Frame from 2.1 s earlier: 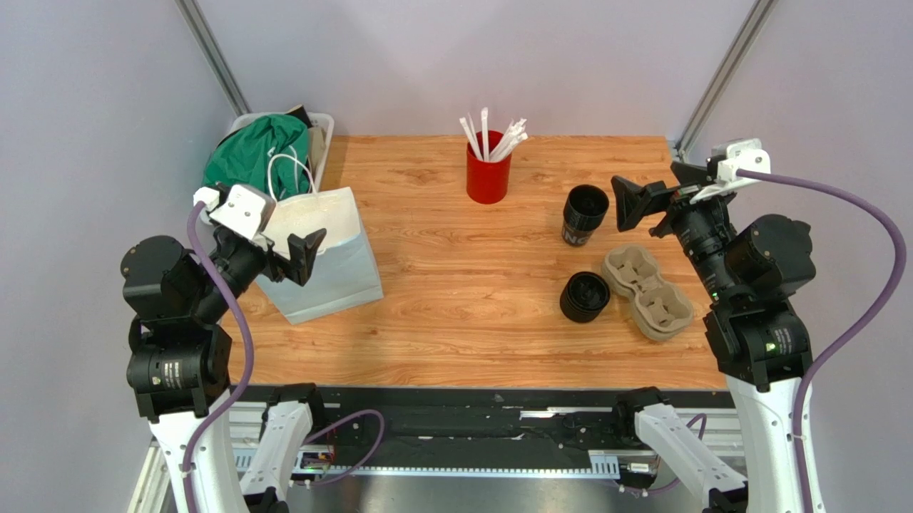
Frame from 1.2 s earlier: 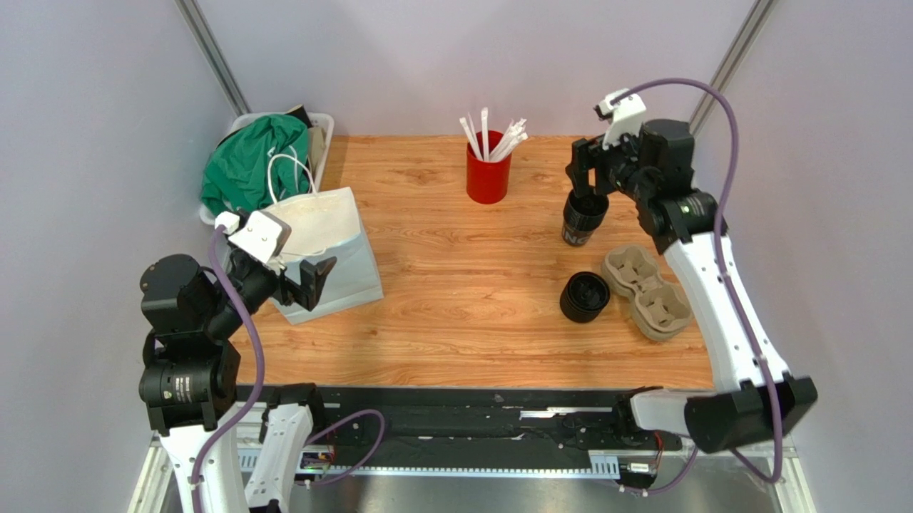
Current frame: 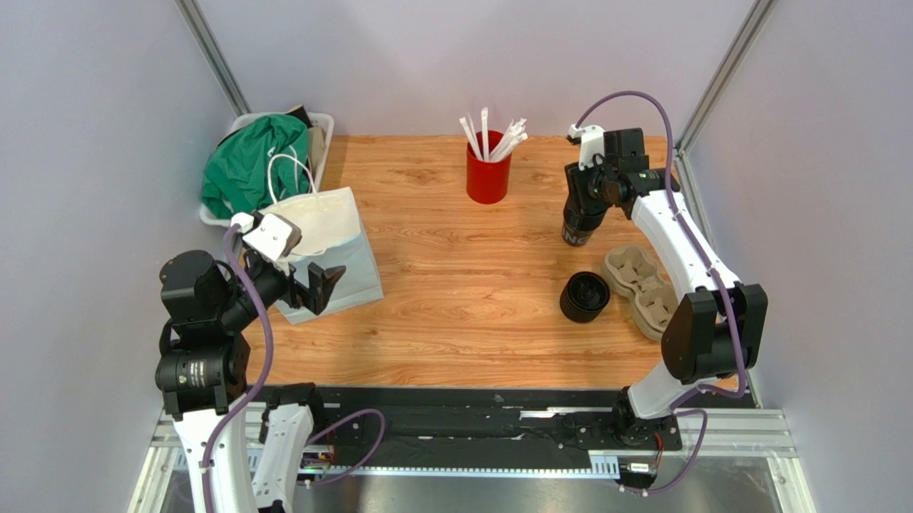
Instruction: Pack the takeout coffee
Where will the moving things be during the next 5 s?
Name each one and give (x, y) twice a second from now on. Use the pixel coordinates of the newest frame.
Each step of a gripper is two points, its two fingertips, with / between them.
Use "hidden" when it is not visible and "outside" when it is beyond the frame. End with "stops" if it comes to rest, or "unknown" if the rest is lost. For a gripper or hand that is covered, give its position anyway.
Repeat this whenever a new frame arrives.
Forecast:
dark translucent cup: (585, 211) (585, 211) (585, 211) (585, 214) (585, 214) (582, 211) (582, 204) (568, 199) (492, 232) (478, 259) (471, 263)
robot's right gripper: (570, 206)/(581, 202) (567, 212)/(575, 209) (569, 213)/(572, 212) (569, 213)/(571, 212) (571, 211)/(571, 211) (572, 202)/(572, 202) (575, 193)/(575, 193) (561, 182)/(561, 182) (482, 240)/(482, 240) (472, 268)/(472, 268) (467, 272)/(467, 272)

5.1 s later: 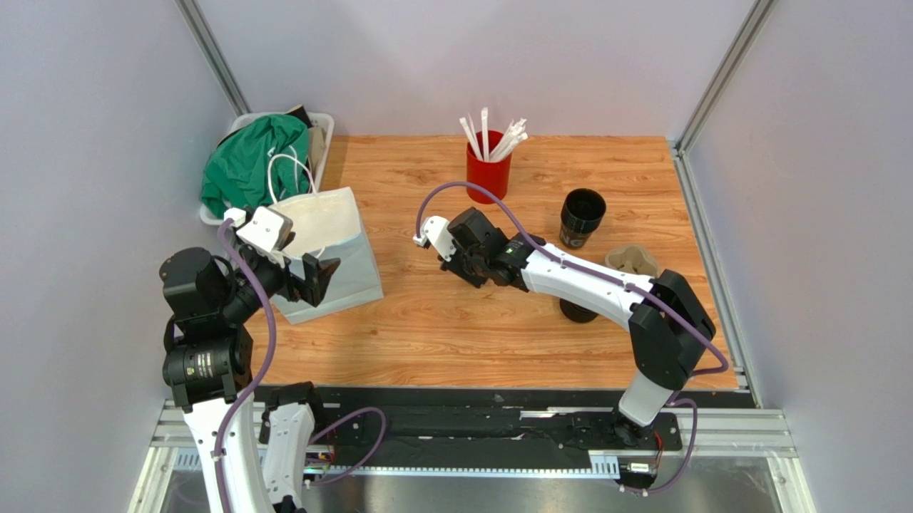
robot's right gripper: (465, 271)/(465, 271) (455, 276)/(455, 275) (453, 278)/(456, 271) (457, 259)/(470, 236) (561, 258)/(580, 241) (570, 306)/(584, 289) (567, 298)/(581, 282) (569, 303)/(578, 292) (571, 301)/(575, 296) (572, 299)/(574, 297) (569, 272)/(570, 270)

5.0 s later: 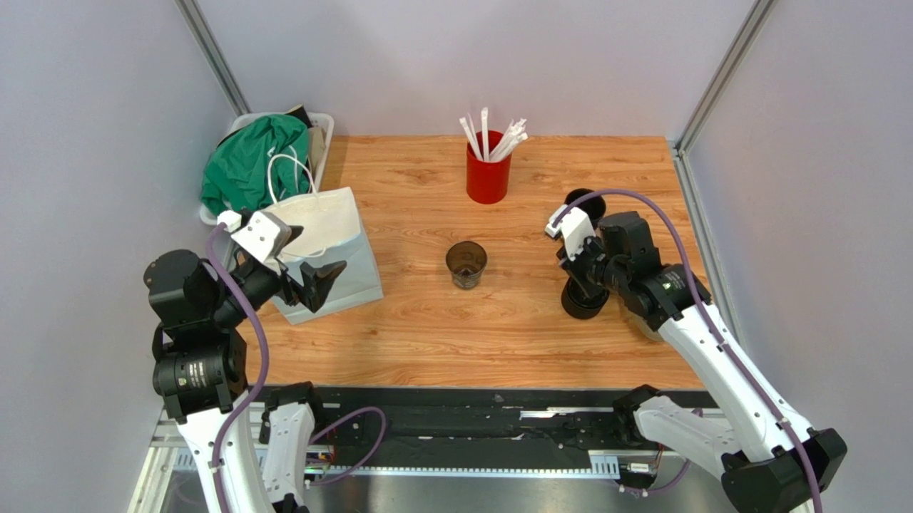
black cup lid: (583, 275) (559, 258) (528, 248) (499, 255) (489, 260) (488, 269) (486, 271) (485, 267) (488, 248) (503, 234) (512, 240)
robot's left gripper: (304, 227)/(344, 258) (330, 217)/(364, 256) (374, 210)/(397, 253) (412, 213)/(423, 261) (452, 238)/(451, 286) (471, 248)/(467, 293) (475, 270)/(472, 287) (475, 277)/(474, 285) (477, 242)/(480, 249) (509, 237)/(512, 240) (505, 240)/(508, 242)
robot's right gripper: (568, 272)/(570, 270) (547, 255)/(549, 253) (523, 268)/(524, 266) (494, 266)/(494, 264) (490, 270)/(490, 268) (482, 282)/(482, 280) (480, 283)/(479, 282) (495, 272)/(495, 258) (543, 276)/(555, 244) (528, 276)/(535, 243) (517, 288)/(520, 264)

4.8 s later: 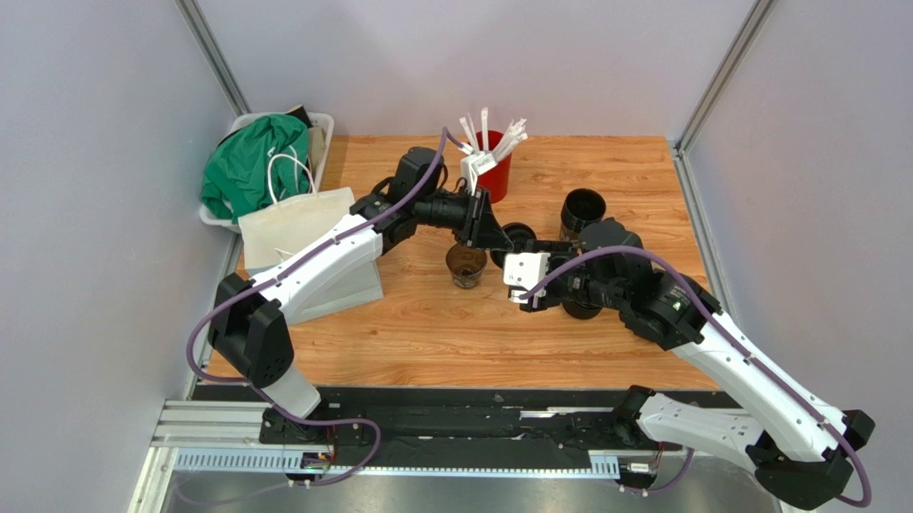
black cup lid: (514, 242) (509, 235) (507, 231) (508, 231) (507, 232) (505, 230) (505, 231) (499, 229) (523, 214) (527, 213) (522, 219)
robot's left gripper: (509, 243)/(512, 246) (503, 237)/(505, 240) (501, 233)/(504, 236) (501, 234)/(504, 236) (501, 235)/(504, 237) (499, 233)/(502, 235) (490, 226)/(502, 236) (442, 176)/(465, 191) (424, 194)/(447, 218) (403, 222)/(425, 246) (372, 229)/(400, 249)
robot's right gripper: (518, 282)/(522, 253) (511, 285)/(514, 264) (500, 280)/(502, 260) (500, 269)/(503, 249) (501, 265)/(504, 249) (500, 256)/(501, 253) (500, 257)/(500, 257) (499, 254)/(499, 254) (519, 232)/(519, 232) stops

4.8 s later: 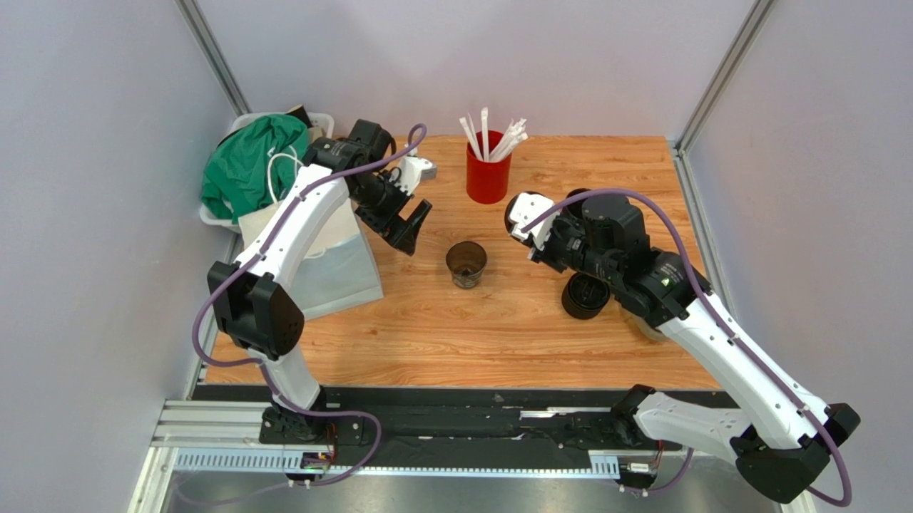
black cup lid: (528, 215) (514, 226) (489, 233) (469, 246) (466, 256) stops
white paper bag: (312, 255) (287, 255) (275, 254) stops
robot's left gripper: (388, 231)/(413, 252) (348, 219)/(379, 238) (337, 198)/(370, 213) (379, 191)/(408, 197) (387, 185)/(415, 188) (388, 189)/(416, 191) (388, 190)/(416, 192) (388, 190)/(416, 192) (389, 190)/(417, 192) (418, 208)/(443, 216) (450, 236)/(469, 247)
robot's right gripper: (523, 236)/(523, 235) (511, 235)/(511, 235) (483, 251)/(483, 251) (464, 260)/(464, 260) (464, 264)/(465, 264) (464, 268)/(464, 268) (464, 269)/(464, 268) (464, 271)/(464, 266) (461, 269)/(463, 256) (507, 228)/(518, 205) (532, 273)/(546, 250)

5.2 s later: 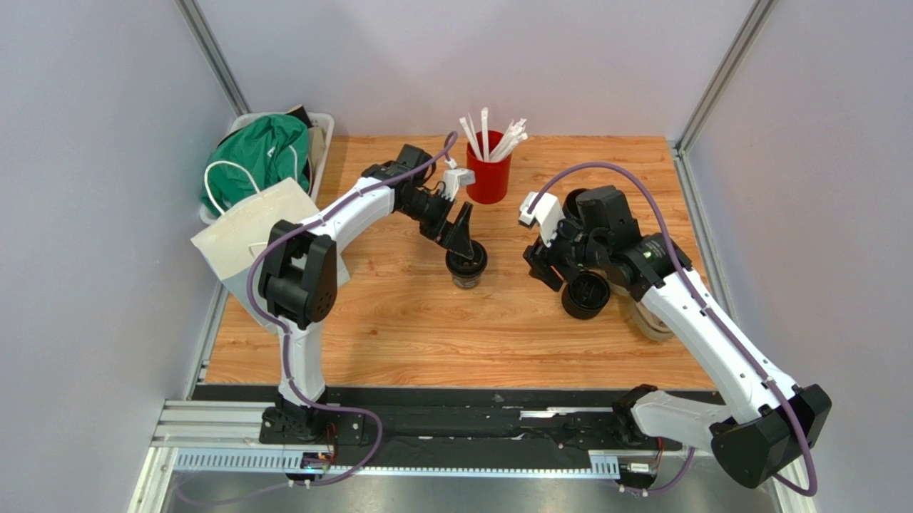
robot's right gripper: (531, 273)/(545, 250) (530, 276)/(544, 253) (530, 276)/(543, 254) (517, 272)/(530, 253) (507, 258)/(518, 248) (491, 250)/(498, 246) (488, 251)/(494, 249) stops

